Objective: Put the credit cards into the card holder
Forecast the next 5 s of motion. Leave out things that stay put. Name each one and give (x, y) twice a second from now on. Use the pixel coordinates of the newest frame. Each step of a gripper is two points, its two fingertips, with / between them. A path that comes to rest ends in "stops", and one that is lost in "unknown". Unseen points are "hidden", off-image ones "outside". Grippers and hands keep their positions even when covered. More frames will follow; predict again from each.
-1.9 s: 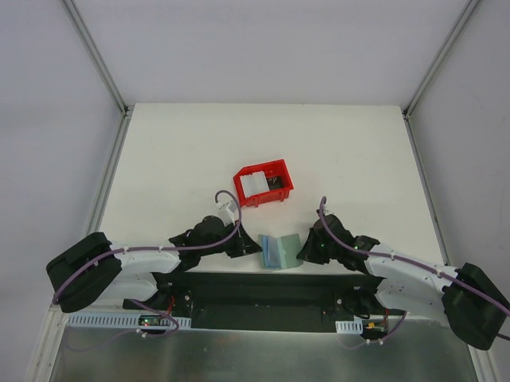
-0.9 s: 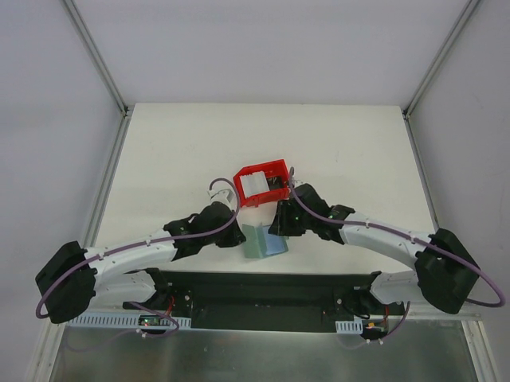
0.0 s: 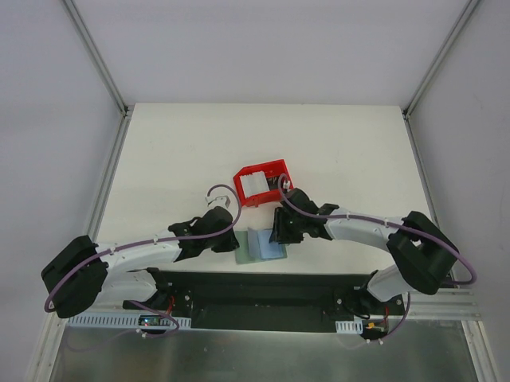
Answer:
robot's right gripper: (270, 241)/(279, 241) (255, 239)/(264, 240) (246, 230)/(256, 230) (265, 234)/(277, 234) (269, 239)/(282, 240) (256, 239)/(268, 240) (241, 239)/(252, 239) (241, 224)/(252, 223) (265, 233)/(279, 234) (267, 240)/(281, 240) (257, 238)/(270, 239)

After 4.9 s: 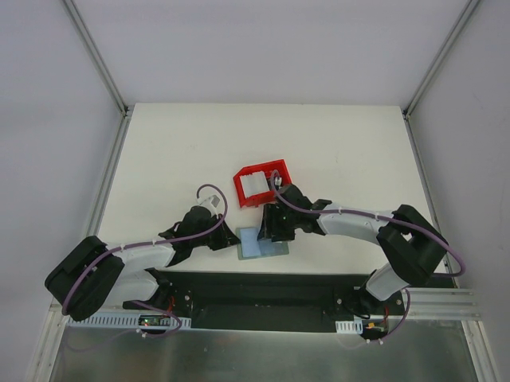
black credit card: hidden hidden hidden hidden hidden hidden hidden hidden (262, 180) (267, 182) (269, 206)
robot's right gripper: (258, 238)/(271, 239) (241, 234)/(252, 235) (247, 198)/(259, 198) (256, 178)/(274, 177) (253, 182)/(271, 182) (251, 182)/(265, 182) (254, 182)/(263, 182) (256, 181)/(262, 181) (261, 178)/(262, 178) (270, 165)/(270, 165) (268, 221)/(268, 221)

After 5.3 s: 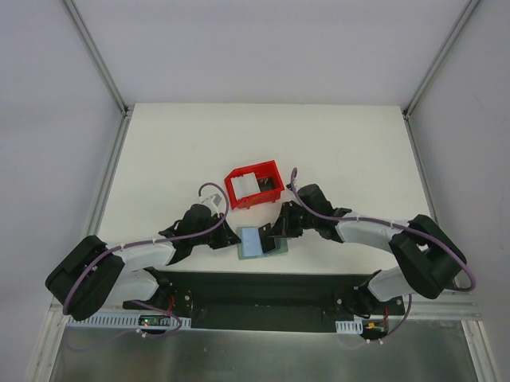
black credit card: (267, 238) (266, 238) (268, 237) (265, 238) (266, 240) (265, 241) (261, 242) (259, 244) (255, 244) (252, 243) (249, 241)
robot's right gripper: (268, 234)/(268, 234) (269, 234)/(269, 234) (271, 234)/(271, 234) (267, 236)/(267, 236) (268, 238)/(268, 238) (267, 239)/(267, 239) (263, 239)/(263, 239) (262, 240)/(268, 241) (258, 243)/(265, 245) (249, 243)/(255, 245) (255, 239)/(265, 239)

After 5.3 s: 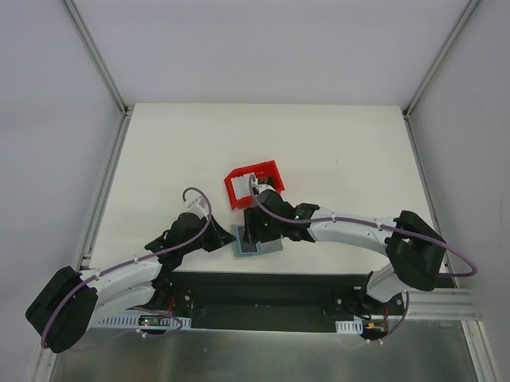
robot's right gripper: (245, 239)/(258, 236) (241, 243)/(254, 239) (240, 244)/(254, 240) (243, 243)/(256, 238) (246, 240)/(259, 235) (248, 240)/(261, 235) (242, 241)/(256, 236) (239, 244)/(254, 239) (242, 243)/(256, 238) (249, 241)/(262, 235) (256, 238)/(270, 232)

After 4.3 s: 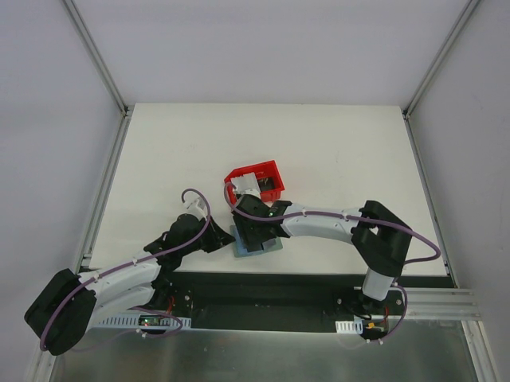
black credit card: (253, 238) (249, 238) (248, 239) (248, 238) (251, 238) (257, 237) (262, 237) (266, 236) stops
robot's right gripper: (246, 242)/(259, 237) (253, 238)/(267, 232) (247, 238)/(262, 232) (240, 242)/(254, 236) (243, 242)/(257, 236) (250, 239)/(264, 232) (256, 235)/(270, 228) (272, 238)/(285, 232) (263, 200)/(280, 197) (250, 186)/(266, 184) (246, 186)/(263, 185)

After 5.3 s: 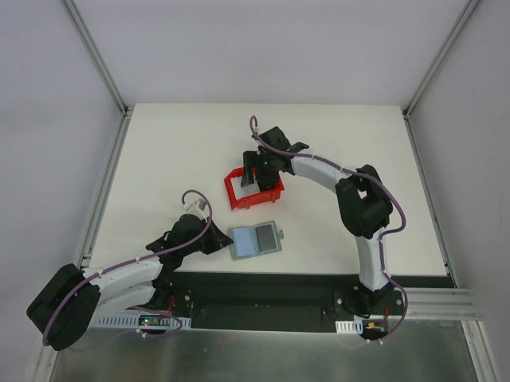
robot's right gripper: (243, 185)/(259, 184) (247, 184)/(258, 184) (250, 182)/(256, 182) (254, 178)/(256, 178) (256, 177)/(257, 177) (256, 179)/(258, 179) (255, 179)/(258, 179) (253, 179)/(262, 180) (243, 181)/(256, 182) stops

